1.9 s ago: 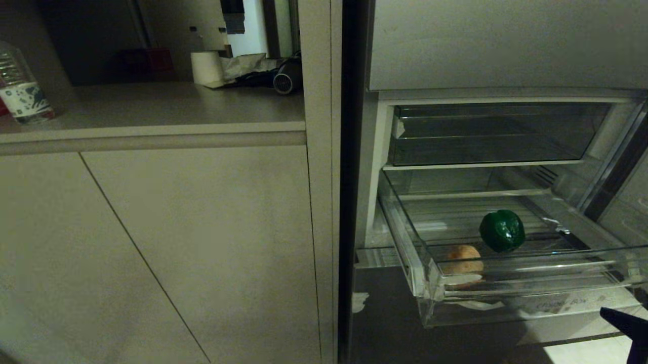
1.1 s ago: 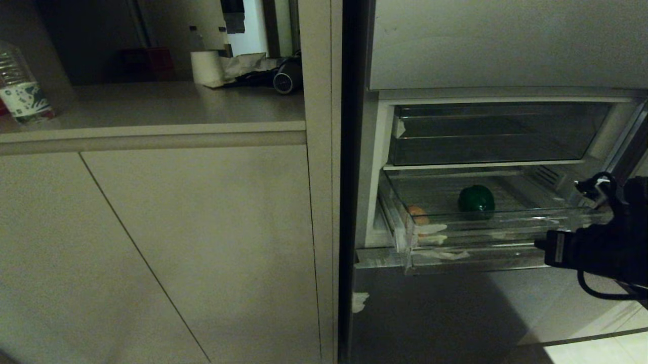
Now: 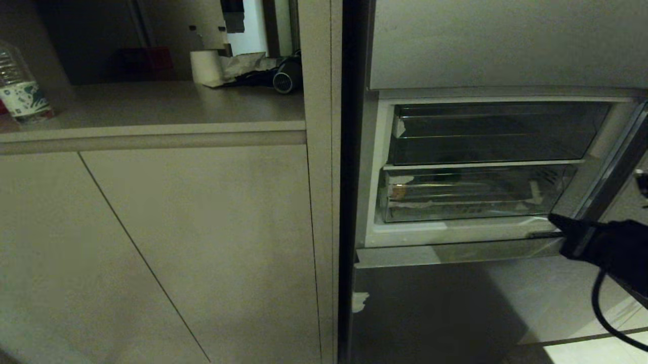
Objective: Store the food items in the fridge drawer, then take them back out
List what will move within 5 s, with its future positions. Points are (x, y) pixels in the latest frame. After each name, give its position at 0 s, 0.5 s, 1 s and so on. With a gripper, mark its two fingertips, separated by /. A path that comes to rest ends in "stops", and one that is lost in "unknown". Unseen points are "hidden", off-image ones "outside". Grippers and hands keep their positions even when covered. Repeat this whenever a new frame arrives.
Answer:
clear plastic fridge drawer: (473, 194) (473, 194) (473, 194) (430, 188) (339, 185) (242, 194) (178, 205) (180, 205) (190, 193) (194, 189) (198, 185)
green bell pepper: (445, 177) (445, 177) (445, 177) (409, 173) (325, 172) (236, 179) (180, 187) (182, 186) (190, 176) (194, 172) (198, 169)
round golden-brown bun: (398, 190) (398, 190) (398, 190) (363, 188) (280, 190) (185, 210) (119, 230) (121, 229) (135, 215) (141, 210) (147, 206)
silver fridge door: (628, 217) (628, 217) (628, 217) (607, 198) (557, 192) (481, 178) (430, 172) (432, 172) (425, 164) (422, 161) (418, 158)
robot's right gripper: (553, 217)/(554, 217) outside outside outside outside outside outside outside outside outside outside

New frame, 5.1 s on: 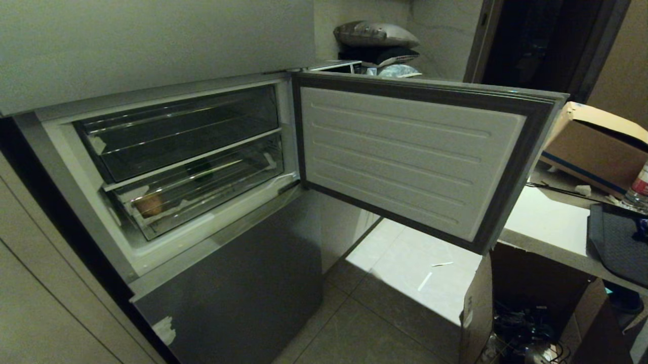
robot's right gripper: outside outside outside (592, 149)/(593, 149) (578, 145)/(579, 145) (568, 145)/(569, 145) (564, 147)/(565, 147) (566, 152)/(567, 153) (586, 150)/(587, 150) (560, 152)/(561, 152) (552, 152)/(553, 152)

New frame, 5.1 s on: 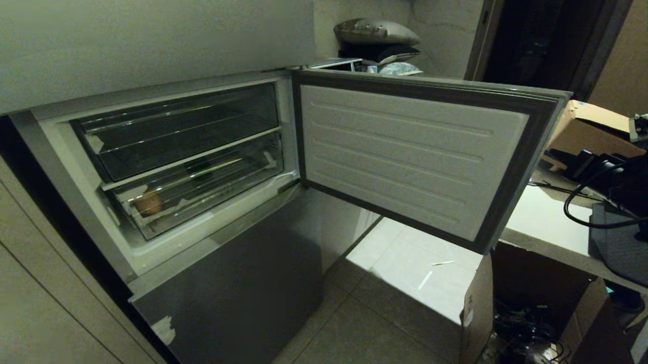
silver fridge door: (417, 157) (417, 157) (417, 157) (417, 157) (417, 157) (417, 157) (417, 159) (414, 164) (393, 169) (324, 178) (255, 186)
robot's right gripper: (552, 152)/(552, 153) (551, 158)/(552, 158) (574, 153)/(575, 153) (594, 138)/(595, 138) (564, 141)/(565, 141) (550, 141)/(551, 141) (549, 146)/(549, 145) (549, 157)/(549, 157) (531, 164)/(532, 164) (505, 179)/(505, 179) (488, 183)/(488, 182)

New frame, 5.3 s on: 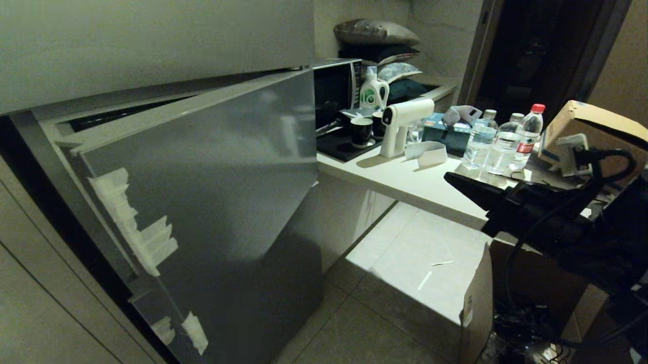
silver fridge door: (210, 192) (243, 197) (299, 204) (308, 204) (270, 201) (244, 199) (222, 195) (210, 192) (206, 191) (191, 177) (184, 171)
robot's left gripper: outside outside outside outside outside (27, 341)/(29, 343) (138, 295)/(139, 297) (166, 294)/(167, 297) (194, 214)/(195, 214) (166, 154)/(168, 153) (160, 141)/(162, 140)
robot's right gripper: (451, 177)/(452, 177) (408, 176)/(408, 176) (355, 186)/(355, 186) (337, 197)/(338, 196) (306, 195)/(306, 194) (279, 179)/(279, 179) (261, 168)/(261, 168) (248, 185)/(249, 185) (249, 189)/(250, 189) (257, 205)/(258, 204) (271, 202)/(272, 202)

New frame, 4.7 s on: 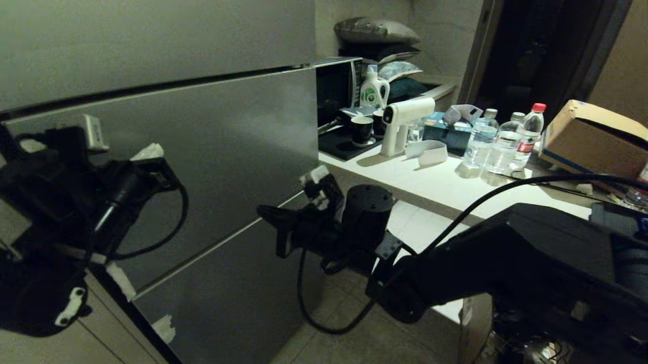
silver fridge door: (184, 171) (184, 171) (184, 170) (184, 170) (184, 170) (184, 170) (184, 170) (214, 166) (247, 162) (296, 158) (410, 155)
robot's left gripper: (161, 146)/(163, 146) (145, 133)/(147, 133) outside outside outside outside outside outside stops
robot's right gripper: (259, 208)/(260, 208) (284, 195)/(285, 194) (376, 163)/(377, 162) outside outside outside outside outside stops

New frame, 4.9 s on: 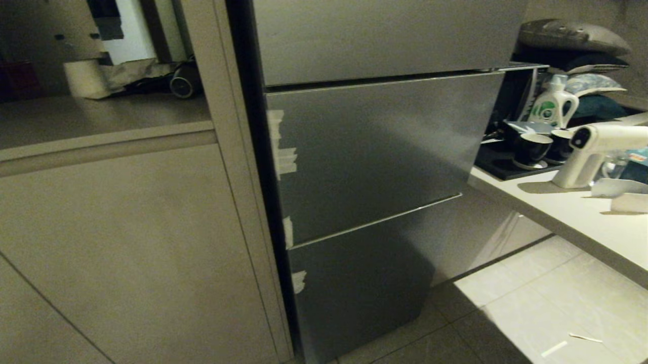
silver fridge door: (378, 154) (493, 160) (532, 168) stops

